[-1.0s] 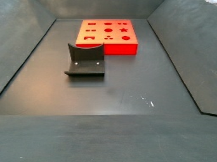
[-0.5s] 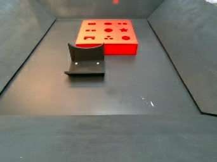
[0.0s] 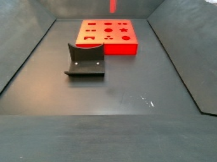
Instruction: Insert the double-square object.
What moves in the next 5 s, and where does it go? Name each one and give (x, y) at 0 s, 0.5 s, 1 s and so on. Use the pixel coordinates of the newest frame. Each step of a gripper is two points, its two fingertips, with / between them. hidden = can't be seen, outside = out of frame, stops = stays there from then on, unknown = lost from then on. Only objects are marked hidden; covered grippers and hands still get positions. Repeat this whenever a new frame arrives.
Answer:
red double-square peg: (113, 2) (114, 4) (114, 6) (114, 6) (114, 6) (109, 8) (104, 10) (97, 12) (87, 14) stops
robot gripper: outside outside (116, 2)/(113, 1) (115, 2)/(113, 1) (114, 3)/(113, 1) (109, 5)/(109, 3) (103, 7)/(104, 5) (96, 9)/(97, 7) (86, 11)/(87, 9) stops

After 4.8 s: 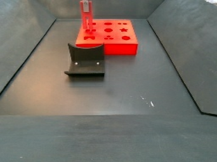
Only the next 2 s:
red double-square peg: (87, 15) (88, 16) (90, 18) (91, 22) (91, 25)
robot gripper: (86, 12)/(87, 10) (88, 13)/(88, 11) (89, 15)/(90, 13) (90, 19)/(91, 17) (91, 22)/(91, 20)

